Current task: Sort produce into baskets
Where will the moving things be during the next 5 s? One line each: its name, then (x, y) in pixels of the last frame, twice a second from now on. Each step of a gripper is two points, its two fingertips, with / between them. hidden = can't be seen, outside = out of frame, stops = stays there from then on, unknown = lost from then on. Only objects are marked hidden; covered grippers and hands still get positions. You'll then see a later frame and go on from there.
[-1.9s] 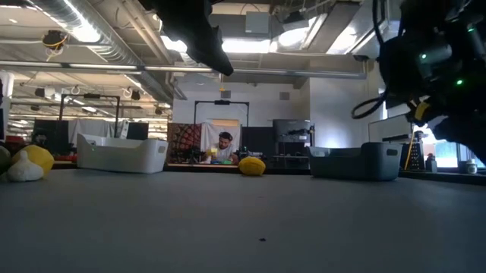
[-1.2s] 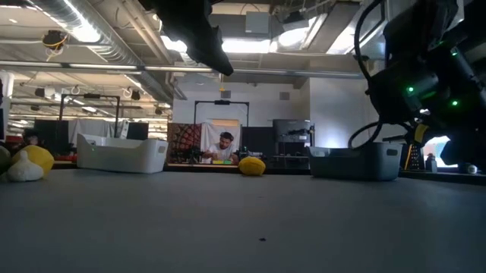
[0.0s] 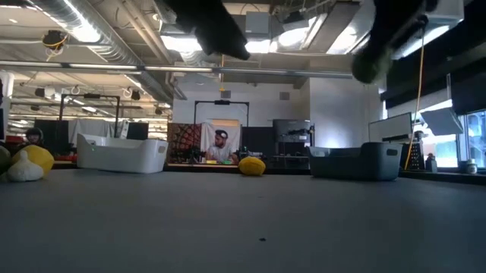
green lime: (371, 65) hidden hidden hidden hidden hidden hidden hidden (220, 32) (191, 60) (163, 87)
robot's left gripper: (248, 55)/(244, 43) outside outside outside outside outside outside outside (231, 66)/(229, 57) (195, 67)/(196, 64) (164, 90)/(168, 91)
robot's right gripper: (366, 58)/(370, 66) (331, 10)/(334, 29) outside outside outside outside outside outside/(334, 13) (352, 78)/(351, 83) (363, 169)/(374, 169) (343, 165)/(356, 167)

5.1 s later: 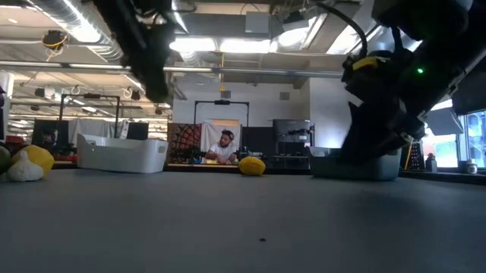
green lime: (157, 92) (133, 111) (129, 128) (127, 145) (128, 149) hidden hidden hidden hidden hidden hidden
robot's left gripper: (160, 94)/(165, 95) (133, 113)/(141, 116) (129, 129)/(138, 131) (126, 146)/(135, 149) (126, 145)/(138, 149) (135, 118)/(144, 119) (110, 109)/(110, 109) (75, 102)/(67, 100) (37, 94)/(21, 89) (18, 91)/outside outside
robot's right gripper: (337, 161)/(352, 165) (321, 150)/(338, 157) (299, 139)/(318, 149) (299, 141)/(317, 150) (299, 141)/(317, 150) (299, 141)/(317, 150) (299, 141)/(317, 149) (299, 140)/(317, 149) (297, 138)/(314, 147) (294, 136)/(311, 144) (294, 135)/(310, 144)

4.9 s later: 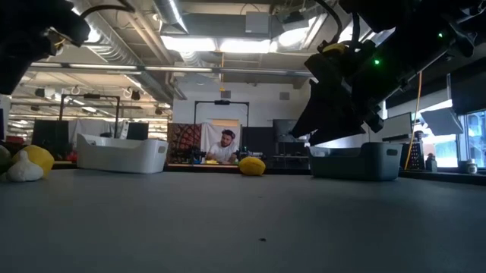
green lime: (2, 161) (2, 161) (2, 161) (2, 161) (2, 162) (2, 158) (16, 132) (71, 89) (123, 91) (141, 108) (134, 137)
robot's left gripper: outside outside (3, 114)/outside (3, 144)/outside outside outside (9, 136)/outside (83, 97)/(73, 95) (135, 93)/(139, 91) (146, 108)/(156, 108) (135, 138)/(145, 141)

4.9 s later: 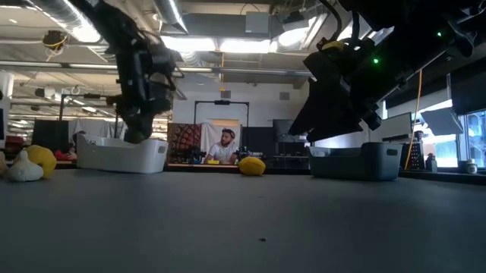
robot's left gripper: (137, 134)/(147, 137) (128, 144)/(139, 147) (125, 143)/(139, 148) (126, 131)/(139, 135) (119, 113)/(129, 114) (105, 104)/(109, 101) (73, 111)/(68, 108) (53, 129)/(29, 130) (61, 148)/(26, 149) (48, 168)/(13, 170) (45, 170)/(26, 172)

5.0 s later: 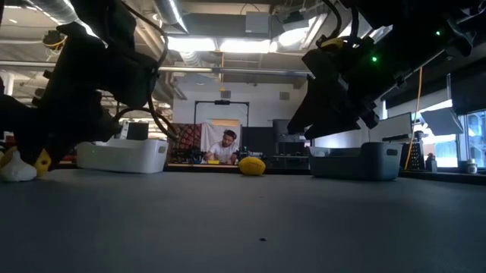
yellow lemon: (27, 162) (65, 143) (117, 108) (168, 84) (218, 60) (241, 50) (245, 50) (260, 59) (301, 80) (322, 112) (336, 130)
robot's left gripper: (45, 170)/(26, 172) (85, 148)/(70, 149) (136, 108)/(128, 106) (193, 76)/(189, 70) (233, 46)/(233, 35) (254, 40)/(256, 28) (256, 37)/(259, 18) (221, 36)/(222, 14) (196, 62)/(202, 53) (189, 74)/(195, 69) (182, 80)/(189, 76)
robot's right gripper: (289, 130)/(305, 138) (289, 129)/(305, 138) (284, 126)/(300, 137) (242, 67)/(254, 94) (232, 41)/(244, 70) (233, 41)/(240, 59) (234, 44)/(240, 60) (249, 56)/(256, 67) (291, 83)/(300, 88) (313, 119)/(323, 120) (328, 135)/(339, 135)

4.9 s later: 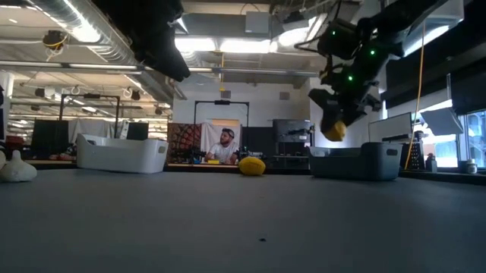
yellow lemon: (333, 129) (353, 136) hidden hidden hidden hidden hidden hidden hidden hidden hidden
yellow lemon: (251, 166) (251, 166) (251, 166) (251, 166) (251, 166) (251, 166) (251, 166) (251, 166) (251, 166) (261, 155) (271, 143)
robot's right gripper: (324, 133)/(335, 133) (344, 142)/(356, 140) (341, 143)/(361, 140) (295, 118)/(312, 122) (264, 132)/(276, 133) (250, 148)/(262, 145) (251, 159)/(259, 157) (252, 170)/(259, 168) (252, 170)/(258, 168) (253, 163)/(258, 161) (269, 145)/(273, 143)

